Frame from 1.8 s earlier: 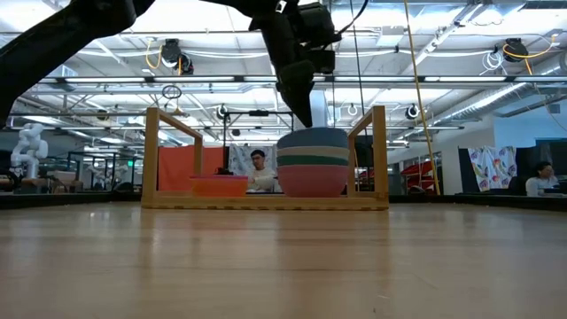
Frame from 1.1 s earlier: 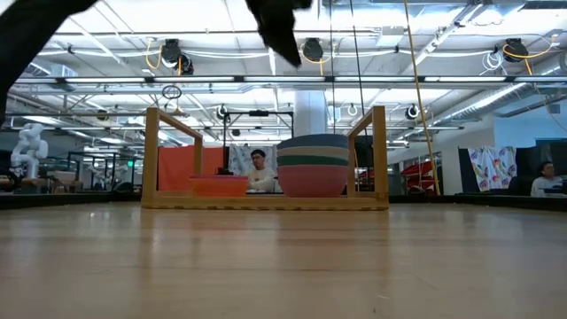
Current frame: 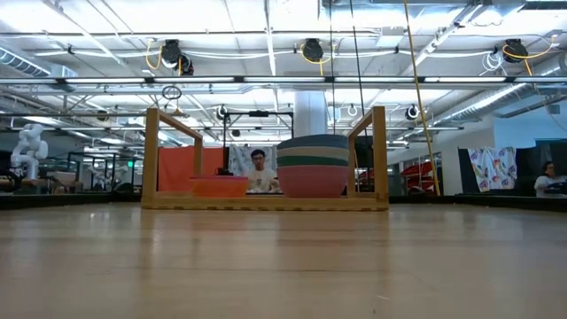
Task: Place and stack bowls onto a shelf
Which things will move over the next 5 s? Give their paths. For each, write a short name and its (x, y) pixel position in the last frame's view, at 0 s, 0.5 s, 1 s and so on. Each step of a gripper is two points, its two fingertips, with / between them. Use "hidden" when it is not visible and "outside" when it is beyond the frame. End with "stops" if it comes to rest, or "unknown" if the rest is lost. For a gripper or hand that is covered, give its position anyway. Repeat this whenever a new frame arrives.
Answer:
translucent purple bowl: hidden hidden hidden hidden hidden hidden hidden hidden hidden (369, 5) (293, 1)
robot's right gripper: outside outside/(530, 13) outside outside outside outside outside outside outside (333, 7)/(333, 7) (277, 2)/(277, 2)

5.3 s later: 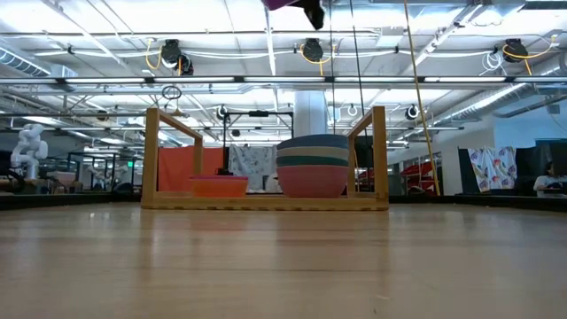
translucent purple bowl: (280, 0) (222, 7) (228, 27) (239, 40) (246, 46) (271, 53) (287, 52) (300, 50) (316, 59) stops
robot's left gripper: outside outside outside outside outside outside outside outside (232, 13)/(223, 8) outside (247, 12)/(239, 9)
robot's right gripper: outside (220, 20)/(220, 20) (229, 41)/(229, 41) (239, 56)/(239, 56) (244, 62)/(244, 62) (261, 72)/(261, 72) (273, 74)/(273, 74) (282, 72)/(282, 72) (311, 87)/(311, 87) (314, 87)/(314, 87) (323, 83)/(323, 83)

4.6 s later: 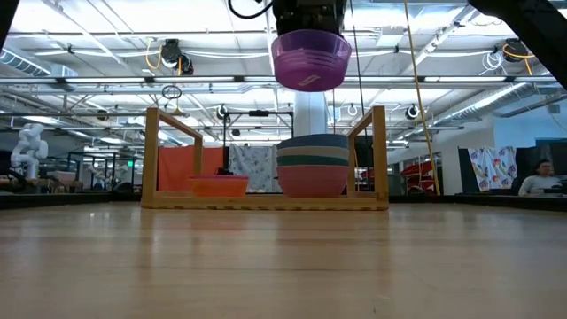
translucent purple bowl: (311, 60) (313, 56) (316, 53) (316, 52) (319, 52) (318, 57) (310, 82) (307, 89) (307, 79) (318, 69) (336, 103)
robot's left gripper: (260, 1)/outside (251, 15)/(243, 12) (247, 18)/(245, 13) (258, 34)/(254, 31) (269, 32)/(263, 29) (250, 55)/(252, 51) (251, 52)/(258, 47) (251, 51)/(260, 48) (261, 74)/(268, 71) (249, 47)/(245, 45) (254, 33)/(246, 30)
robot's right gripper: (316, 87)/(316, 87) (323, 79)/(323, 79) (323, 83)/(323, 83) (323, 83)/(323, 83) (323, 82)/(323, 82) (323, 84)/(323, 84) (325, 97)/(325, 97) (310, 94)/(310, 94) (308, 89)/(308, 89) (310, 83)/(310, 83) (324, 119)/(324, 119)

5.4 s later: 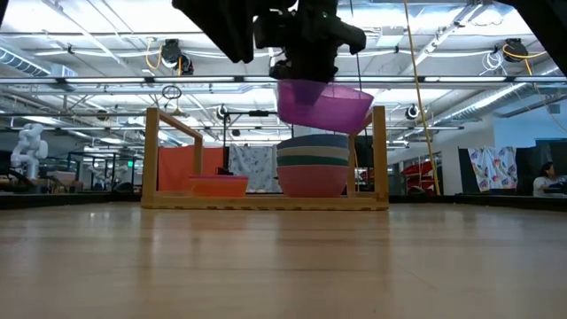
translucent purple bowl: (324, 105) (310, 108) (291, 105) (303, 101) (299, 88) (296, 88) (293, 92) (287, 81) (289, 66) (293, 57) (297, 48)
robot's left gripper: (252, 64)/(242, 63) (251, 61)/(242, 60) (238, 30)/(231, 28) (243, 52)/(235, 50) (254, 49)/(243, 51) (260, 46)/(249, 48) (258, 52)/(247, 52) (244, 54)/(233, 53) (250, 38)/(238, 39) (253, 29)/(240, 28) (256, 27)/(244, 27)
robot's right gripper: (301, 113)/(301, 113) (294, 114)/(294, 114) (279, 112)/(279, 112) (287, 112)/(287, 112) (279, 106)/(279, 106) (277, 104)/(277, 104) (277, 108)/(277, 108) (281, 107)/(281, 107) (276, 93)/(276, 93) (273, 91)/(273, 91) (272, 83)/(272, 83)

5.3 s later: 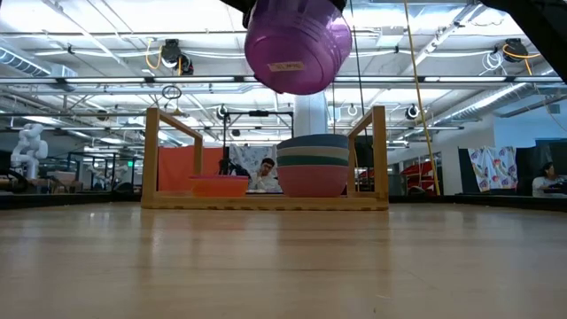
translucent purple bowl: (299, 43) (302, 42) (298, 45) (293, 50) (291, 54) (296, 52) (289, 57) (288, 59) (290, 61) (288, 64) (262, 67)
robot's left gripper: (252, 15)/(239, 14) (250, 10)/(236, 9) (253, 17)/(240, 16) (254, 22)/(241, 21) (253, 21)/(241, 18) (234, 14)/(220, 11) (255, 23)/(243, 21) (251, 26)/(239, 24) (246, 28)/(236, 26) (225, 27)/(219, 22) (206, 18)/(205, 14)
robot's right gripper: (272, 73)/(272, 73) (273, 70)/(273, 70) (270, 73)/(270, 73) (270, 82)/(270, 82) (270, 82)/(270, 82) (273, 82)/(273, 82) (270, 84)/(270, 84) (270, 87)/(270, 87) (272, 94)/(272, 94) (278, 88)/(278, 88) (261, 83)/(261, 83)

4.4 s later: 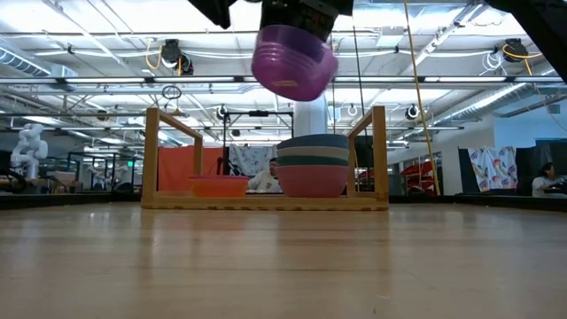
translucent purple bowl: (294, 63) (264, 67) (255, 67) (230, 66) (219, 100) (228, 134) (228, 138) (227, 154) (219, 177) stops
robot's left gripper: (226, 28)/(218, 23) (210, 21)/(208, 17) (188, 17)/(187, 12) (169, 23)/(168, 20) (157, 20)/(156, 16) (156, 18)/(155, 14) (156, 18)/(155, 14) (156, 18)/(155, 14) (156, 18)/(155, 14) (138, 17)/(136, 12) outside
robot's right gripper: (282, 89)/(282, 89) (260, 80)/(260, 80) (254, 78)/(254, 78) (230, 59)/(230, 59) (220, 109)/(220, 109) (230, 138)/(230, 138) (231, 140)/(231, 140) (228, 153)/(228, 153) (226, 151)/(227, 150) (250, 57)/(252, 56) outside

